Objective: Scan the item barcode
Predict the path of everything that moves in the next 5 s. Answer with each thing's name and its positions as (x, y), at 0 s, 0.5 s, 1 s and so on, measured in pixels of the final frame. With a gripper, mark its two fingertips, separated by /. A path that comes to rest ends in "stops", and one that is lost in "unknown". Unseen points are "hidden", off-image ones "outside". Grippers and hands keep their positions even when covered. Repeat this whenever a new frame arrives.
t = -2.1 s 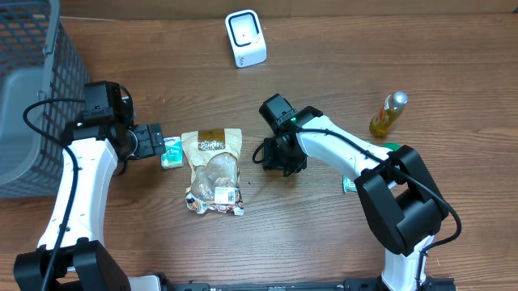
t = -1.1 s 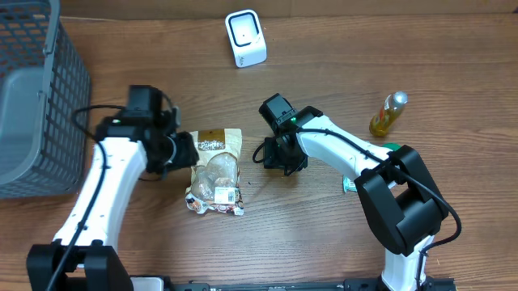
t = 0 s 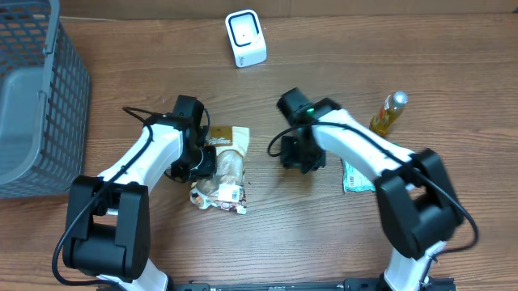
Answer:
tan and clear snack pouch: (220, 169) (230, 170) (241, 171) (248, 172) (257, 178) (261, 181) stops
robot's left gripper: (204, 176)/(213, 174) (231, 162)/(237, 162) (255, 174)/(256, 174) (247, 207)/(248, 207) (223, 195)/(226, 195) (205, 186)/(205, 185) (206, 186)/(209, 185) (206, 188)/(210, 186) (209, 187)/(209, 187) (210, 166)/(230, 165) (219, 171)/(234, 170)
robot's right gripper: (289, 165)/(301, 166) (304, 155)/(323, 157) (297, 150)/(327, 154) (297, 151)/(327, 155) (290, 148)/(321, 153) (284, 134)/(310, 138) (270, 119)/(270, 119) (281, 142)/(281, 142) (287, 150)/(290, 150) (311, 129)/(343, 133) (301, 154)/(330, 157)

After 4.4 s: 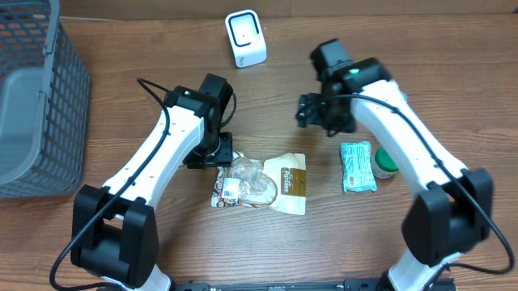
robot's left gripper: (206, 167)/(225, 165) (218, 172)/(234, 171) (220, 173)/(234, 172) (219, 174)/(235, 172) (224, 167)/(248, 165) (216, 166)/(241, 162) (214, 166)/(237, 162) (214, 172)/(236, 167) stops
robot's right gripper: (304, 124)/(335, 128) (305, 152)/(334, 154) (297, 166)/(324, 170) (283, 175)/(306, 179) (281, 165)/(304, 169) (285, 164)/(311, 167) (283, 164)/(310, 167) (275, 168)/(302, 169) (269, 170)/(298, 170) (269, 172)/(302, 173) (250, 172)/(278, 175)

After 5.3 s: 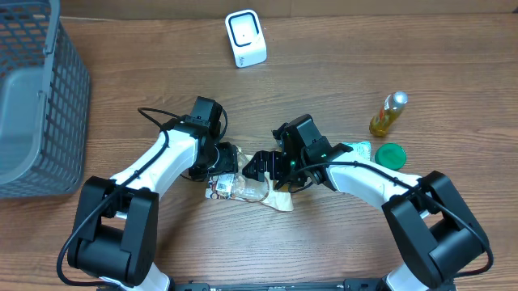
tan and clear snack pouch: (252, 178) (248, 179) (247, 178) (250, 179) (253, 181) (265, 183) (273, 190) (270, 202) (268, 210) (269, 216) (269, 217)
robot's left gripper: (212, 172)/(236, 167) (212, 172)/(235, 167) (211, 172)/(235, 167) (209, 172)/(237, 167) (205, 129)/(237, 126) (146, 128)/(184, 118) (111, 134)/(151, 116) stops
robot's right gripper: (245, 174)/(273, 178) (251, 175)/(263, 177) (249, 173)/(257, 174) (253, 174)/(256, 175) (261, 180)/(261, 180) (275, 182)/(275, 182) (284, 187)/(284, 187) (282, 199)/(282, 199) (283, 203)/(282, 202) stops

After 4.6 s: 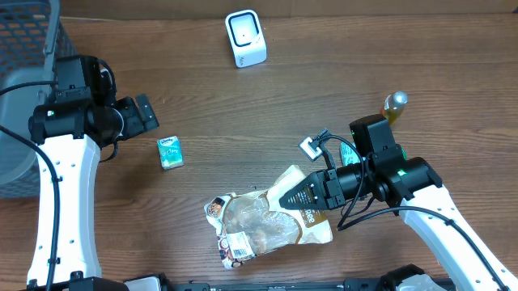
tan and clear snack pouch: (269, 217) (269, 217) (279, 201) (289, 184) (289, 168) (282, 155) (275, 149) (263, 135) (248, 83) (248, 56) (253, 37)
robot's right gripper: (283, 203)/(283, 203) (283, 203)/(283, 203) (282, 194)/(282, 194) (292, 181)/(292, 181) (309, 156)/(309, 156) (273, 151)/(273, 151) (266, 150)/(266, 150) (258, 135)/(258, 135) (244, 75)/(244, 75) (235, 38)/(235, 38) (247, 18)/(247, 18)

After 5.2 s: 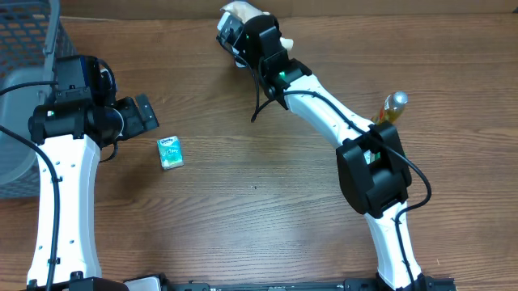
tan and clear snack pouch: (254, 29) (247, 29) (242, 30) (242, 35) (237, 42) (230, 32) (281, 120) (302, 152) (311, 162) (319, 171) (319, 171)
robot's right gripper: (247, 31)/(247, 31) (235, 28)/(235, 28) (235, 38)/(235, 38) (231, 42)/(231, 42) (227, 49)/(227, 49) (234, 32)/(234, 32) (280, 109)/(280, 109) (305, 146)/(305, 146) (312, 152)/(326, 146) (299, 124)/(338, 118) (291, 135)/(291, 135)

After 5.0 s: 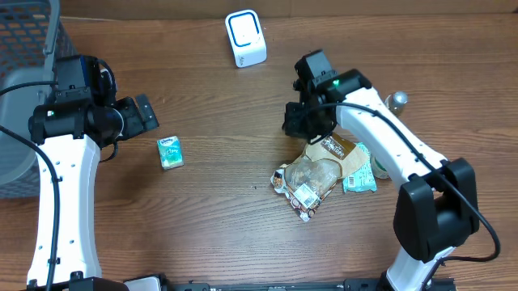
tan and clear snack pouch: (319, 171) (330, 183) (336, 183) stops
small teal tissue pack: (170, 152) (170, 152) (170, 152) (170, 152) (170, 152) (170, 152) (170, 152) (170, 152) (170, 152) (183, 148) (196, 145)
robot's right gripper: (291, 135)/(291, 135) (306, 169)/(310, 170) (297, 168)/(303, 169) (239, 165)/(263, 163) (195, 164)/(221, 154) (180, 151)/(198, 144) (178, 150)/(193, 144) (169, 162)/(184, 155) (174, 158)/(187, 153) (177, 159)/(188, 154) (201, 151)/(201, 151)

